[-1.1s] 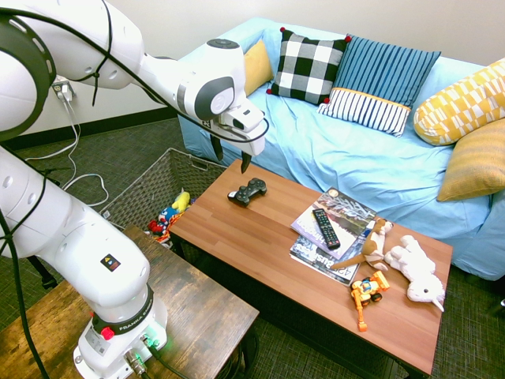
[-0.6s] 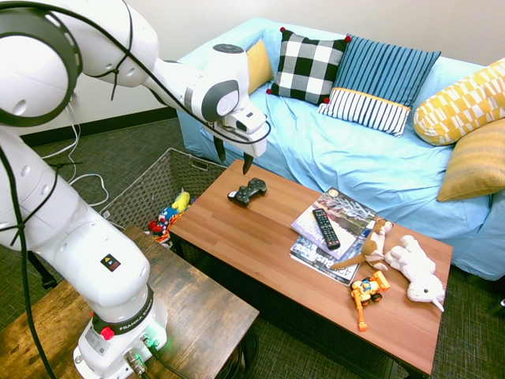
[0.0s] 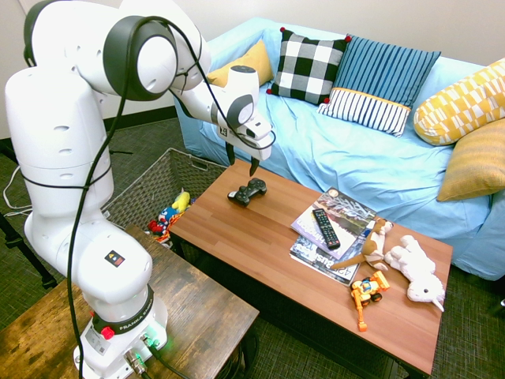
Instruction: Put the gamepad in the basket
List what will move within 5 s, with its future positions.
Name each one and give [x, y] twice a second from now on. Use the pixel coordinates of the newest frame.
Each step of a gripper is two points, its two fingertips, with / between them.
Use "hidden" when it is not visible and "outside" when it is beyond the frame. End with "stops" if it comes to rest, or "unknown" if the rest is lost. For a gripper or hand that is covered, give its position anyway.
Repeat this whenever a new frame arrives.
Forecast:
black gamepad: [248, 191] [248, 191] [248, 191] [248, 191] [247, 191] [248, 188] [247, 183] [224, 163] [202, 161] [186, 172] [170, 183]
gripper: [251, 173]/[234, 163] [252, 183]/[237, 172] [258, 195]/[245, 185] [258, 198]/[245, 187] [256, 196]/[246, 188] [256, 193]/[247, 185] [256, 186]/[247, 178] [237, 166]/[226, 158] [191, 157]/[181, 153] [175, 177]/[165, 173] [174, 180]/[164, 176]

